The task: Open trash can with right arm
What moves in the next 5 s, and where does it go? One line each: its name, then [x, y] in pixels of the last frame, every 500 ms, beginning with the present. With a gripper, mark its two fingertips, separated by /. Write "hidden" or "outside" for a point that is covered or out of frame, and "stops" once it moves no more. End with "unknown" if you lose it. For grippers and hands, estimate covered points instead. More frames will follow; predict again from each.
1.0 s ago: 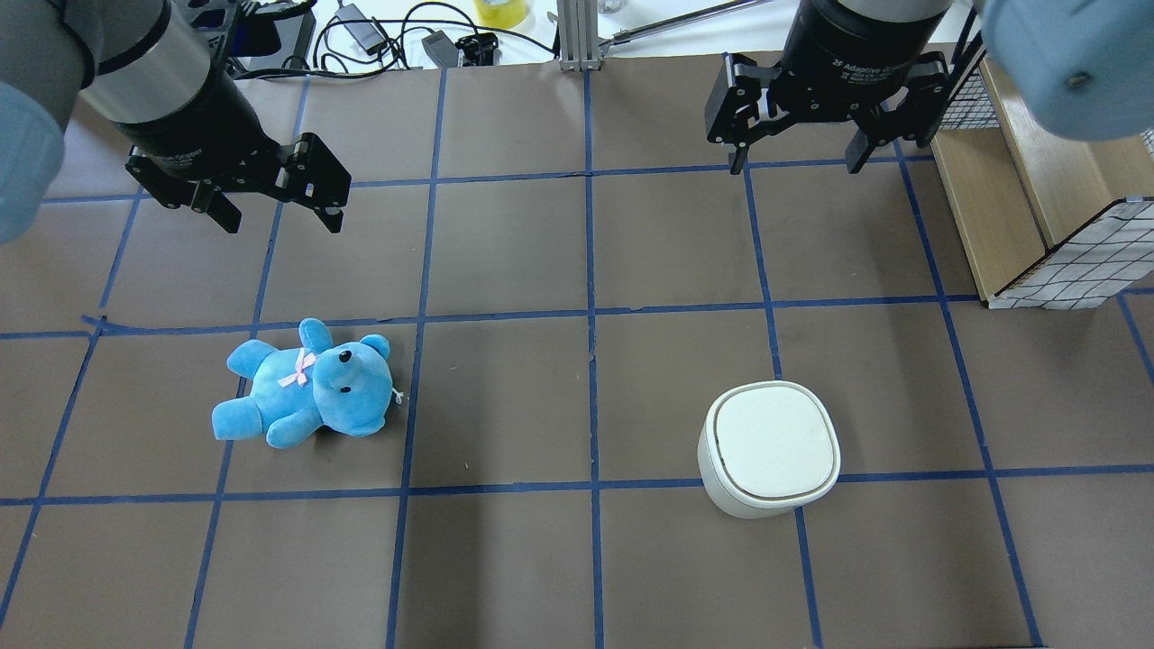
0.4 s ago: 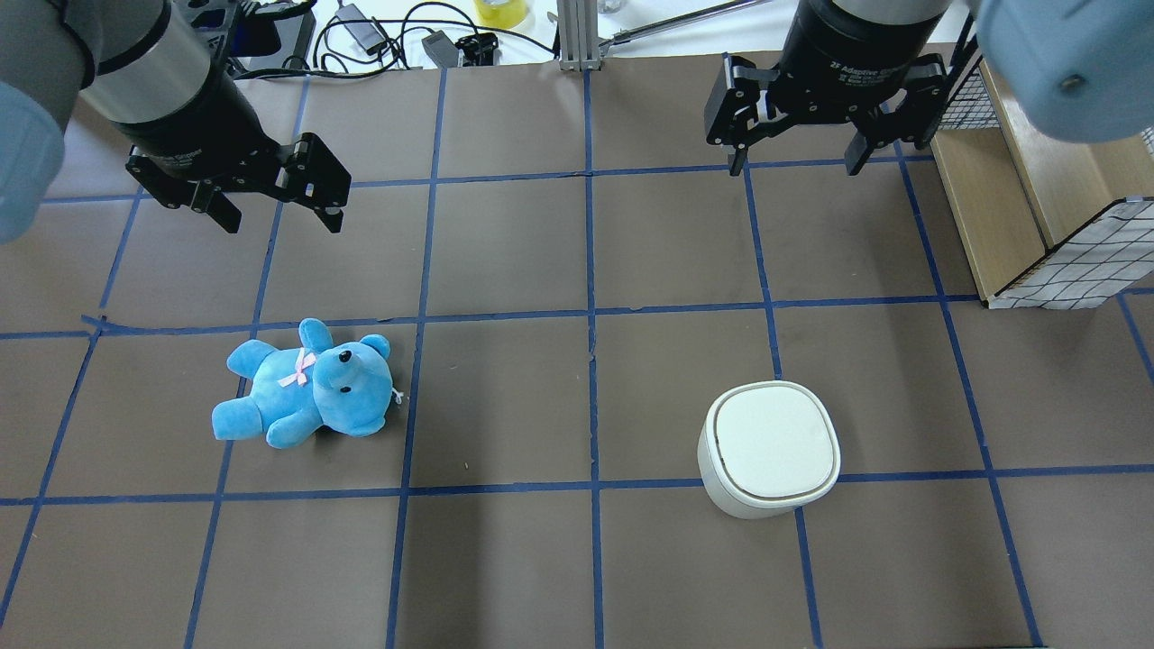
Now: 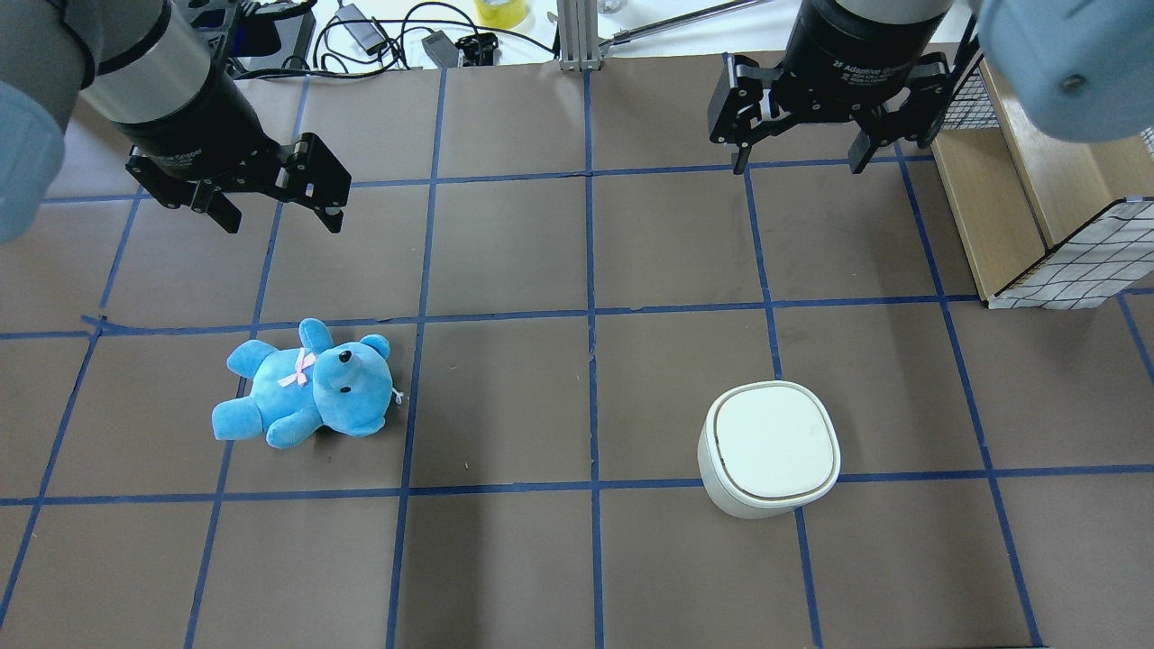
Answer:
robot's right gripper: [742, 165]/[850, 165] [757, 169]/[866, 171] [798, 268]/[847, 268] [815, 394]/[815, 394] [792, 440]/[793, 440] [780, 424]/[796, 425] [748, 342]/[841, 348] [740, 230]/[851, 239] [742, 207]/[853, 215] stops

